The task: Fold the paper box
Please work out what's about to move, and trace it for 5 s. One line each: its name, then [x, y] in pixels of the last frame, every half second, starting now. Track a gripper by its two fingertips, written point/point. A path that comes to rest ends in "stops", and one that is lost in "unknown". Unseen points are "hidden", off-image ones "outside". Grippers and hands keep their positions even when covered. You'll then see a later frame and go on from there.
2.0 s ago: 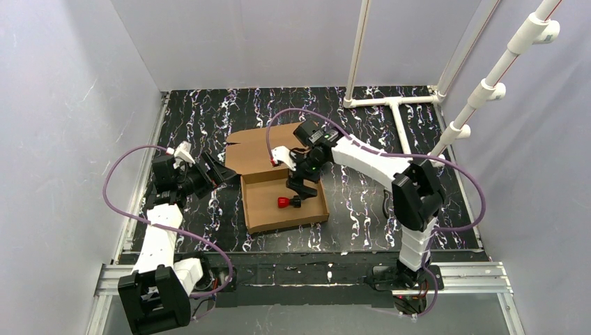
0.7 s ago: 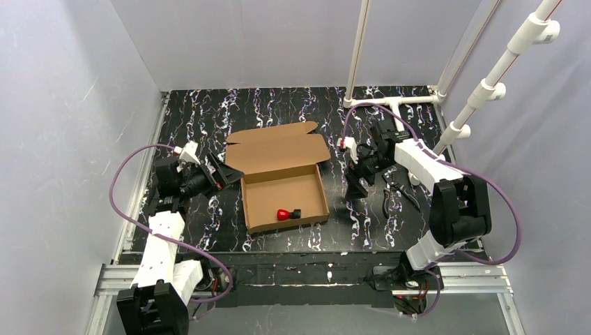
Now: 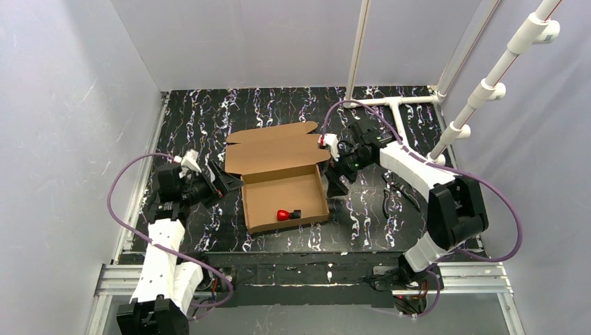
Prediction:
brown cardboard box: [280, 177] [280, 177] [279, 175] [275, 161] [260, 127] [268, 132] [281, 159] [279, 164] [279, 163] [279, 162] [279, 158]
small red and black knob: [289, 215] [289, 215] [289, 213] [287, 198] [261, 161] [256, 166] [267, 198] [271, 204] [271, 200] [272, 197] [275, 195]
robot's left gripper: [228, 194]/[243, 182] [231, 201]/[247, 193] [239, 203]/[254, 194] [242, 193]/[244, 192] [214, 139]/[215, 138] [226, 150]/[227, 149] [244, 197]/[255, 193] [222, 182]/[244, 169] [220, 176]/[228, 156] [229, 166]/[233, 156] [236, 154]/[236, 153]
robot's right gripper: [328, 194]/[334, 177] [352, 176]/[356, 169] [374, 197]/[379, 189] [368, 198]/[374, 191] [366, 193]/[371, 185] [367, 189]/[373, 180] [364, 186]/[370, 176] [333, 175]/[343, 163] [318, 165]/[328, 159] [323, 159]/[325, 158] [323, 158]/[325, 157]

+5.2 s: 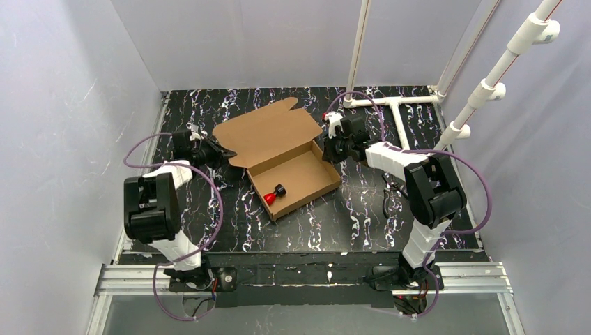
brown cardboard box: [279, 157] [282, 158] [284, 160] [283, 160] [288, 157] [291, 158] [291, 160] [292, 162] [296, 163] [300, 160] [302, 160]
small red and black knob: [275, 194] [273, 207] [269, 218] [266, 219] [277, 211] [283, 204] [282, 198] [283, 197] [291, 203] [305, 212] [311, 214]
robot's left gripper: [236, 154]/[236, 153] [241, 146]/[242, 146] [241, 151]/[242, 152] [241, 150]/[242, 150] [240, 145]/[247, 147] [205, 149]/[221, 146] [216, 152]/[223, 147] [241, 150]/[247, 150] [246, 151]/[253, 152] [244, 152]/[251, 153] [250, 155]/[256, 157]
robot's right gripper: [323, 158]/[325, 157] [317, 164]/[328, 157] [334, 135]/[347, 123] [327, 141]/[332, 135] [333, 131]/[333, 131] [333, 131]/[333, 131] [333, 132]/[333, 132] [333, 132]/[333, 132] [335, 130]/[335, 130] [338, 128]/[338, 128] [338, 126]/[338, 126]

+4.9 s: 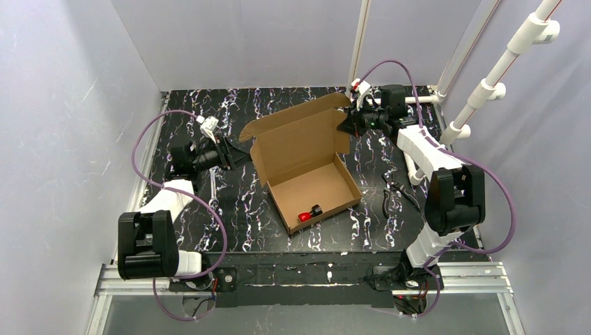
brown cardboard box: [302, 160] [303, 161] [303, 161] [301, 158] [292, 157] stops
small red and black knob: [310, 214] [312, 215] [312, 215] [309, 212] [291, 210] [293, 212] [284, 200] [282, 198] [283, 200] [283, 203] [283, 209]
robot's left gripper: [249, 155]/[255, 156] [251, 158]/[256, 160] [253, 161]/[259, 164] [261, 155]/[270, 162] [260, 143]/[267, 148] [236, 136]/[247, 139] [209, 155]/[212, 150] [231, 144]/[233, 142] [249, 148]/[251, 146] [240, 149]/[244, 146] [243, 153]/[247, 151]

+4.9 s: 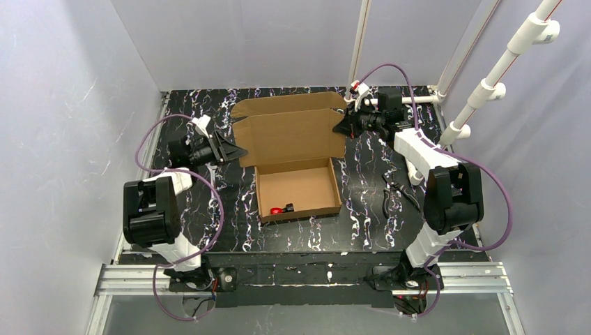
brown cardboard box: [292, 155] [292, 155] [292, 156] [293, 156] [294, 156] [291, 155] [289, 154] [288, 157] [287, 162] [286, 167] [287, 170]
robot's left gripper: [243, 154]/[247, 151] [218, 144]/[221, 142] [239, 146]/[241, 144] [247, 148]/[249, 146] [253, 148]/[256, 146] [251, 145]/[257, 145] [251, 140]/[257, 142] [249, 140]/[255, 141] [242, 141]/[250, 141] [208, 144]/[221, 141] [214, 151]/[225, 147]

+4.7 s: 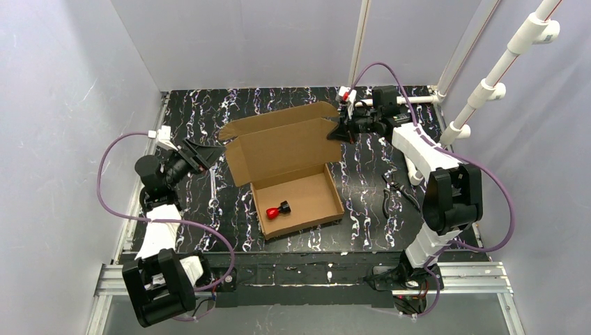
small red and black knob: [278, 210] [278, 213] [278, 215] [278, 217] [279, 217] [280, 218] [283, 221] [286, 223] [283, 223] [277, 221] [274, 218]
robot's left gripper: [214, 151]/[225, 147] [222, 143]/[236, 143] [223, 141]/[241, 145] [239, 137]/[251, 144] [247, 134]/[249, 136] stops
robot's right gripper: [327, 136]/[327, 136] [328, 140]/[328, 140] [328, 142]/[328, 142] [328, 142]/[328, 142] [328, 142]/[328, 142] [342, 154]/[345, 138] [348, 121]/[348, 121] [319, 134]/[322, 128] [318, 141]/[321, 128] [314, 147]/[316, 131] [306, 154]/[305, 143]

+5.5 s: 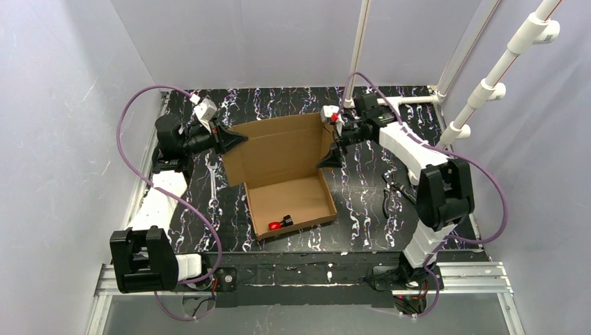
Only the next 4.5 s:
brown cardboard box: [282, 174] [285, 174] [283, 175] [279, 175] [274, 172] [270, 171] [270, 173] [279, 175] [287, 177] [293, 179]
small red and black knob: [281, 223] [288, 229] [287, 229] [278, 219] [269, 210] [263, 208] [265, 213] [275, 217] [286, 221] [294, 224]
robot's left gripper: [247, 136]/[248, 137] [248, 137]/[249, 138] [249, 138]/[249, 139] [246, 135]/[247, 136] [244, 132]/[244, 133] [241, 129]/[242, 130] [237, 127]/[248, 135] [206, 138]/[220, 132] [218, 162]/[228, 153] [220, 167]/[229, 156]
robot's right gripper: [316, 164]/[313, 143] [347, 154]/[347, 130] [330, 142]/[331, 127] [313, 148]/[313, 135] [307, 149]/[307, 140] [305, 145]/[305, 145] [309, 151]/[309, 151] [323, 154]/[323, 154] [332, 154]/[332, 154] [333, 154]/[333, 154]

